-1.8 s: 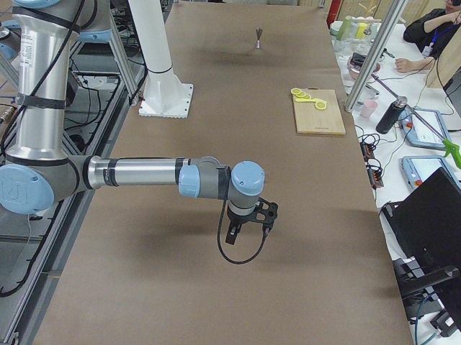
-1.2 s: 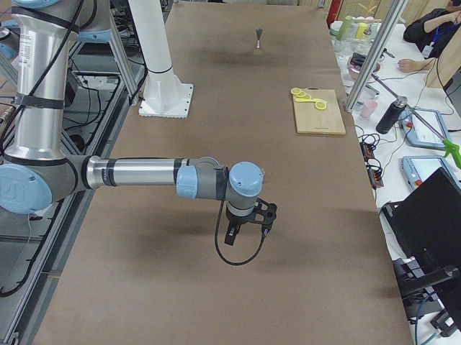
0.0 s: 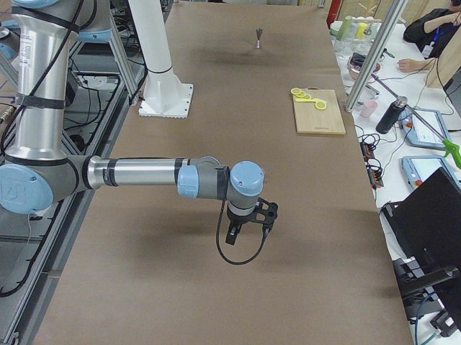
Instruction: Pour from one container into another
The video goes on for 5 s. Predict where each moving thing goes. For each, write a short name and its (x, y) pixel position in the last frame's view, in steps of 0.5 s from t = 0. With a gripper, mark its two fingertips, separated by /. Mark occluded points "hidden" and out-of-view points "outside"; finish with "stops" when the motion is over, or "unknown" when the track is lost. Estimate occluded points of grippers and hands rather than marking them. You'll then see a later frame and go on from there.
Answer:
robot's right gripper: (241, 216)/(233, 240) (241, 216)/(233, 239) (241, 216)/(233, 239) (241, 216)/(233, 239) (241, 216)/(233, 239) (242, 215)/(234, 239) (243, 215)/(235, 238) (246, 213)/(238, 236) (245, 209)/(238, 233) (253, 201)/(248, 224) (258, 192)/(257, 215)

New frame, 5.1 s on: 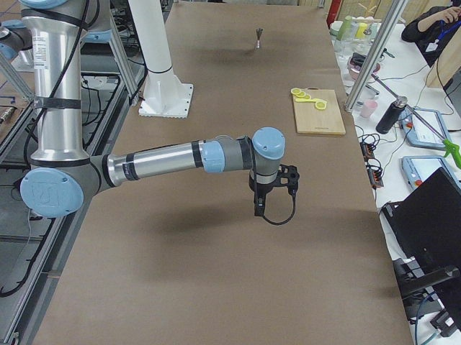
robot's left gripper: outside/(260, 3) (271, 1)/(266, 5) (278, 5)/(270, 11) (279, 13)/(272, 19) (273, 23)/(267, 28) (261, 33)/(254, 37) (258, 40)/(252, 45) (253, 45)/(247, 51) (258, 40)/(254, 47) (262, 37)/(260, 45) (264, 39)/(262, 47)
robot's right gripper: (258, 190)/(258, 213) (251, 160)/(258, 180) (249, 142)/(260, 160) (243, 147)/(254, 166) (237, 165)/(249, 183) (230, 190)/(246, 206) (237, 200)/(257, 210) (244, 195)/(264, 199) (248, 190)/(268, 194) (252, 186)/(272, 188) (252, 182)/(272, 184)

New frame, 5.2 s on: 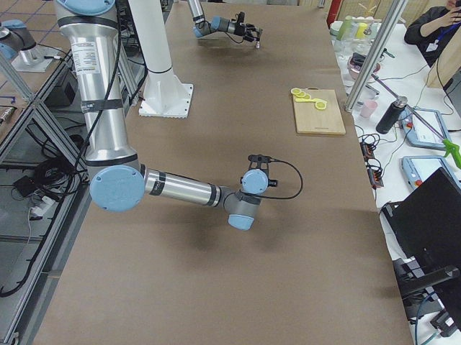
metal jigger: (259, 38) (259, 38) (259, 38) (259, 38) (259, 38) (259, 38) (259, 38) (259, 38) (261, 37) (268, 41) (273, 43)
robot's left gripper: (265, 39)/(264, 47) (266, 39)/(266, 47) (266, 38)/(267, 45) (266, 38)/(268, 46) (266, 39)/(267, 47) (265, 41)/(267, 48) (264, 42)/(266, 49) (264, 43)/(266, 50) (266, 45)/(267, 48) (267, 45)/(268, 47) (273, 47)/(273, 48)
robot's right gripper: (250, 181)/(270, 183) (249, 179)/(269, 180) (252, 179)/(271, 180) (252, 178)/(271, 179) (253, 177)/(269, 178) (254, 177)/(267, 177) (255, 177)/(265, 177) (261, 173)/(271, 174) (266, 166)/(277, 167) (271, 157)/(282, 157) (282, 144)/(293, 144)

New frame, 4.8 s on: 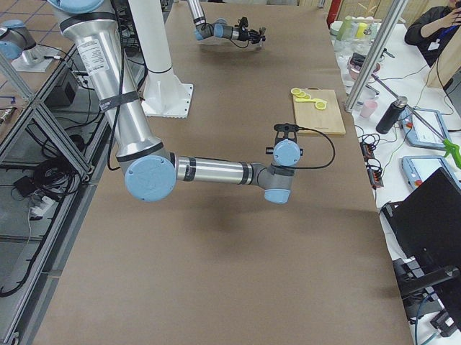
metal jigger: (273, 43) (272, 43) (278, 44) (286, 47) hidden hidden hidden (278, 78) (276, 80) stops
small clear glass cup: hidden hidden hidden hidden hidden hidden (292, 90) (294, 85) (293, 81) (292, 77) (289, 75)
robot's left gripper: (270, 45)/(270, 47) (278, 50)/(278, 52) (291, 54)/(290, 56) (296, 58)/(294, 61) (298, 63)/(296, 66) (294, 70)/(291, 72) (291, 78)/(288, 81) (291, 86)/(288, 89) (287, 92)/(284, 95) (284, 94)/(281, 96) (284, 93)/(281, 95)
robot's right gripper: (279, 150)/(290, 150) (285, 132)/(296, 133) (282, 113)/(294, 114) (276, 98)/(288, 99) (275, 91)/(286, 93) (281, 95)/(293, 95) (286, 92)/(297, 92) (288, 88)/(300, 87) (289, 83)/(301, 82) (285, 81)/(297, 80) (279, 79)/(290, 78)

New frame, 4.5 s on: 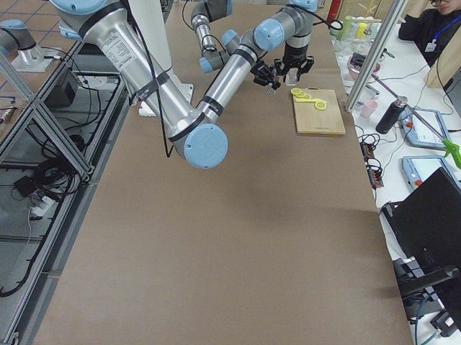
small clear glass cup: (292, 77) (289, 75) (286, 73) (286, 71) (288, 70) (289, 69) (287, 68) (288, 68) (287, 68) (285, 69) (283, 70)
robot's right gripper: (284, 81)/(296, 80) (279, 79)/(290, 78) (278, 80)/(289, 79) (277, 79)/(288, 78) (280, 75)/(290, 74) (283, 75)/(294, 74) (282, 75)/(292, 73) (282, 74)/(293, 73) (282, 74)/(292, 73) (279, 73)/(289, 72) (277, 74)/(286, 74)

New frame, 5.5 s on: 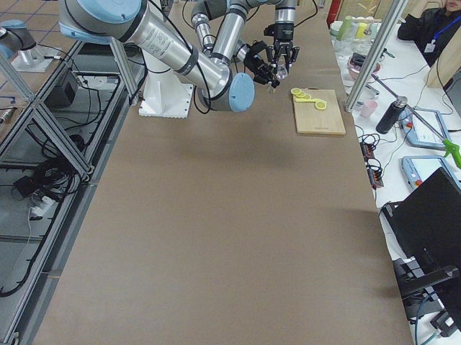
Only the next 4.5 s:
metal jigger: (273, 80) (273, 80) (273, 80) (273, 80) (273, 78) (272, 65) (266, 52) (257, 37) (248, 22) (244, 21)
small clear glass cup: (282, 70) (283, 69) (284, 68) (285, 67) (289, 72) (288, 79) (286, 91) (284, 109) (290, 125) hidden
robot's left gripper: (283, 92)/(281, 94) (284, 91)/(281, 93) (284, 91)/(281, 93) (284, 91)/(281, 94) (283, 90)/(281, 92) (282, 77)/(279, 79) (277, 62)/(274, 64) (267, 48)/(264, 50) (258, 33)/(255, 35) (253, 31)/(251, 32)
robot's right gripper: (276, 75)/(286, 75) (276, 76)/(286, 75) (276, 74)/(286, 73) (279, 73)/(289, 71) (283, 78)/(294, 75) (282, 85)/(293, 82) (279, 97)/(290, 94) (279, 112)/(289, 109) (283, 128)/(293, 124) (280, 141)/(290, 138)

